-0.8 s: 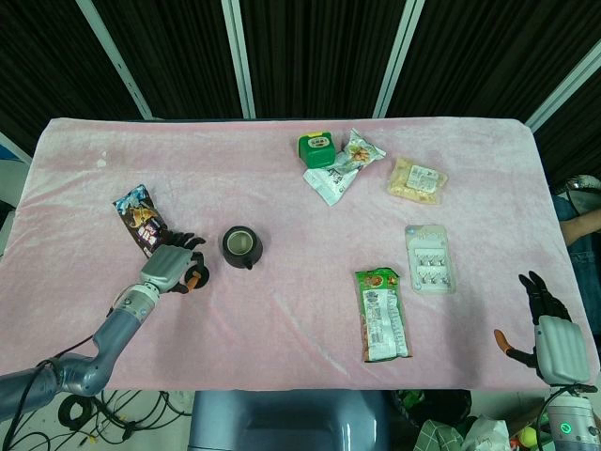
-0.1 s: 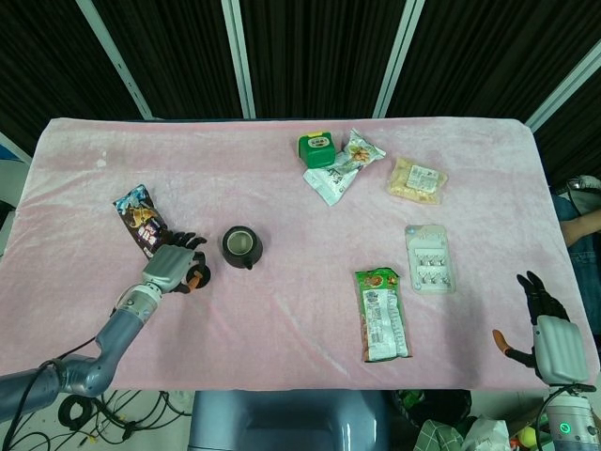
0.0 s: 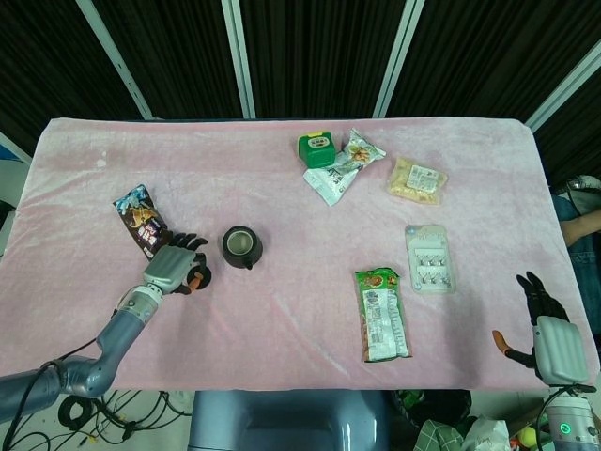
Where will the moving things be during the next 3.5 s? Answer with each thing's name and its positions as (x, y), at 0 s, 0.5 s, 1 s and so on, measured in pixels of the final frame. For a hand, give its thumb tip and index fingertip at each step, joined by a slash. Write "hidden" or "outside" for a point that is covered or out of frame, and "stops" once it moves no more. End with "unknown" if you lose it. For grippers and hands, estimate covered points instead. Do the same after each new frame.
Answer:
black teapot lid: (199, 277) (197, 274) (216, 241) (239, 232) (240, 237) (241, 241) stops
left robot hand: (200, 275)/(202, 267) (198, 272)/(200, 265) (214, 241)/(217, 232) (239, 230)/(242, 223) (241, 235)/(243, 227) (241, 239)/(244, 231) stops

